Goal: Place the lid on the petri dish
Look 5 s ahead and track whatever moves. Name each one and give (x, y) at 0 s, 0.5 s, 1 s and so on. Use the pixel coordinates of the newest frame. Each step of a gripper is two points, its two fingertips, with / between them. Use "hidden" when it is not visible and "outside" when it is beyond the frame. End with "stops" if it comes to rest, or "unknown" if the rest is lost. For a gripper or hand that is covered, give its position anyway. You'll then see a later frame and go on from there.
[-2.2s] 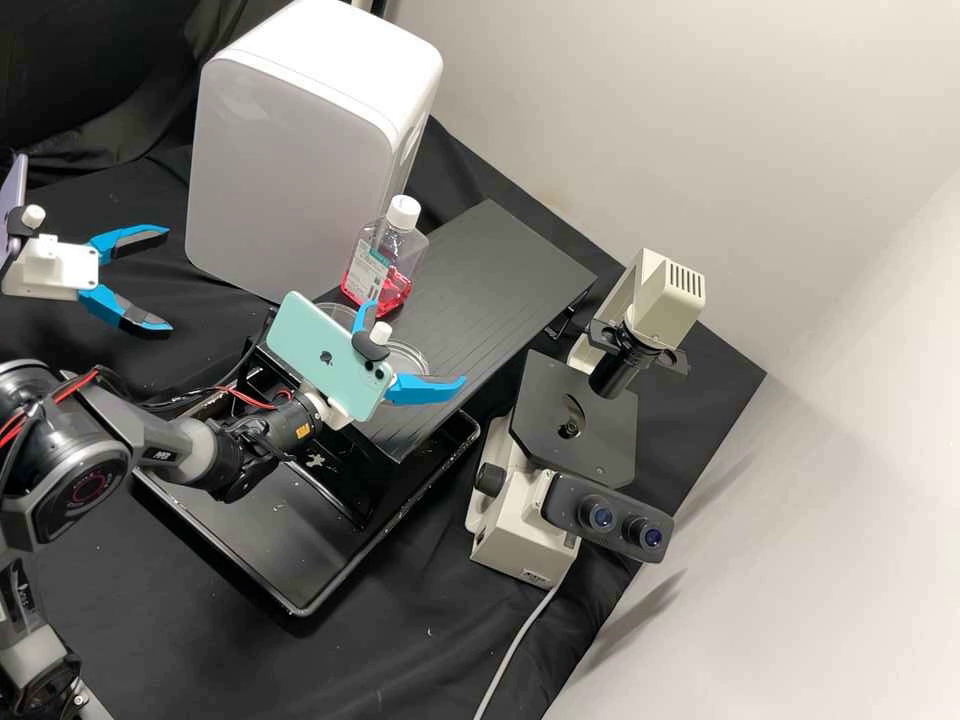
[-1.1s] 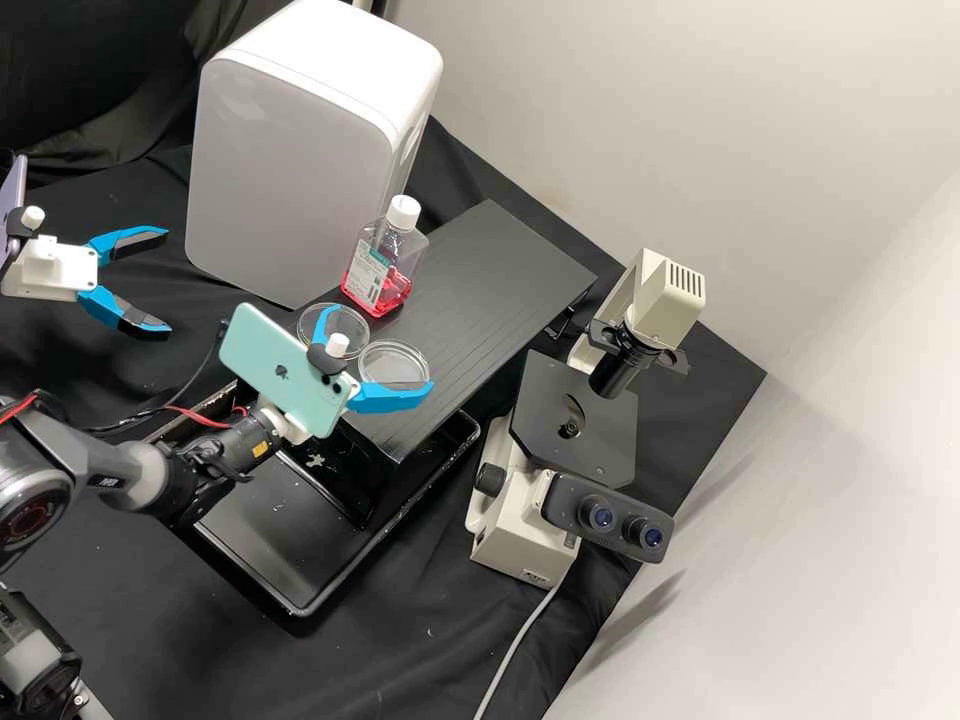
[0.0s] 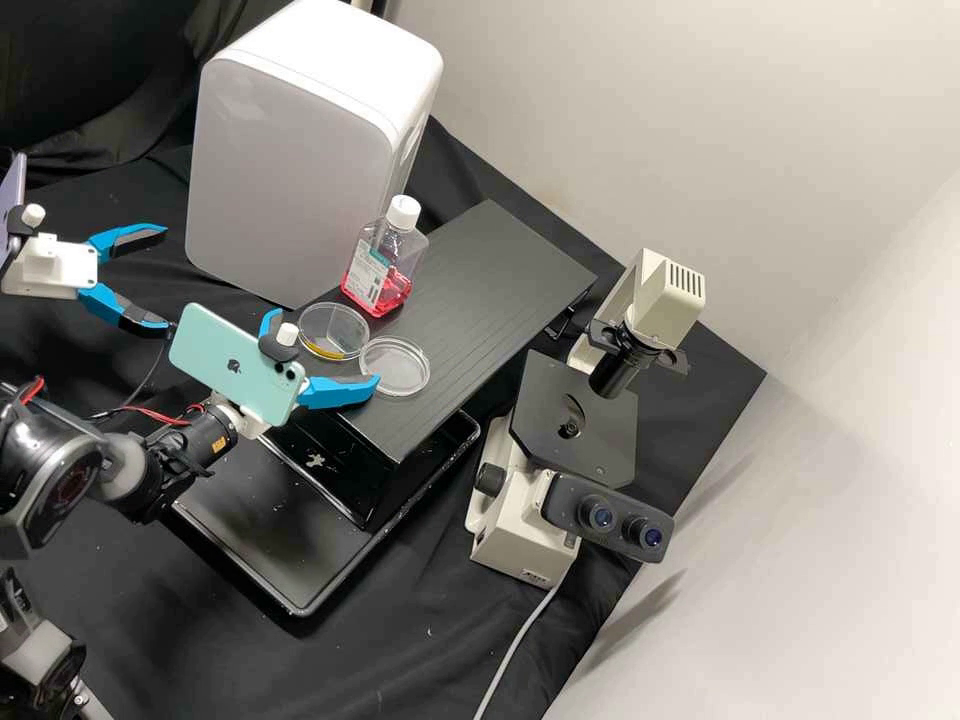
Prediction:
clear lid with yellow tape: (333, 331) (333, 331) (333, 331) (333, 331) (333, 331) (333, 331) (333, 331) (336, 335) (349, 349) (385, 362) (402, 362)
clear petri dish: (394, 367) (401, 362) (403, 360) (408, 361) (413, 362) stops
robot's right gripper: (375, 384)/(277, 316) (369, 364)/(270, 301) (368, 358)/(269, 299) (373, 356)/(318, 319) (370, 355)/(315, 318) (367, 356)/(311, 319) (400, 374)/(346, 330) (427, 378)/(376, 330) (448, 386)/(400, 338) (453, 384)/(406, 338) (449, 373)/(401, 330)

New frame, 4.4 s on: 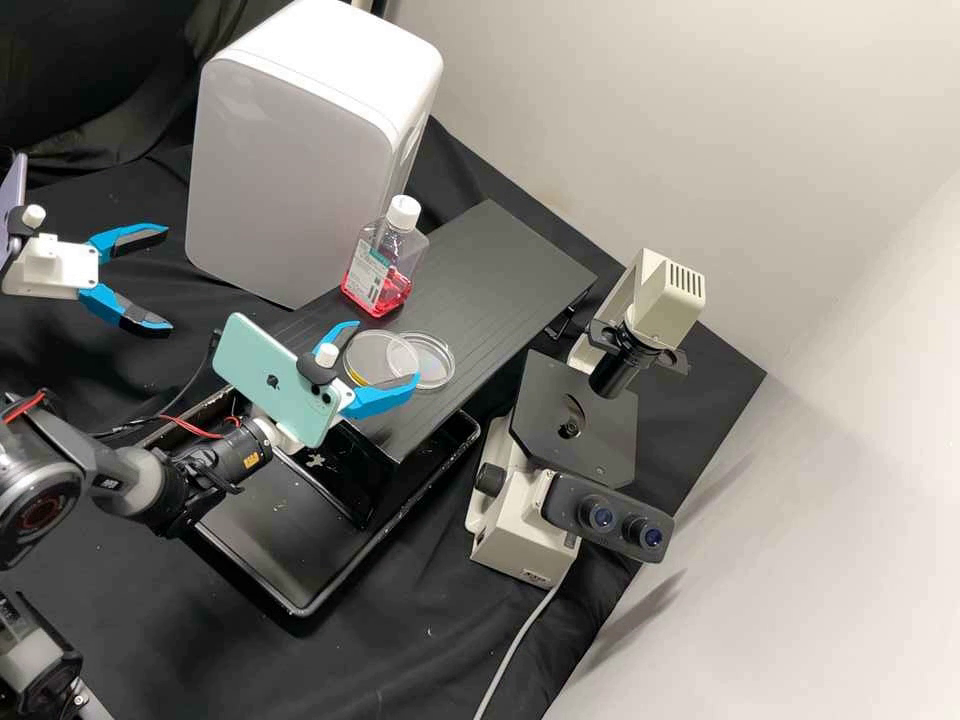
clear lid with yellow tape: (381, 362) (398, 362) (415, 362) (419, 364) (423, 363) (421, 358) (424, 359) (429, 361) (424, 358) stops
robot's right gripper: (411, 380)/(358, 333) (432, 376)/(382, 329) (448, 388)/(400, 341) (454, 383)/(407, 337) (450, 373)/(401, 330) (458, 377)/(411, 334) (442, 362)/(393, 321) (449, 373)/(401, 331) (462, 396)/(379, 323) (458, 402)/(375, 328) (450, 411)/(368, 336)

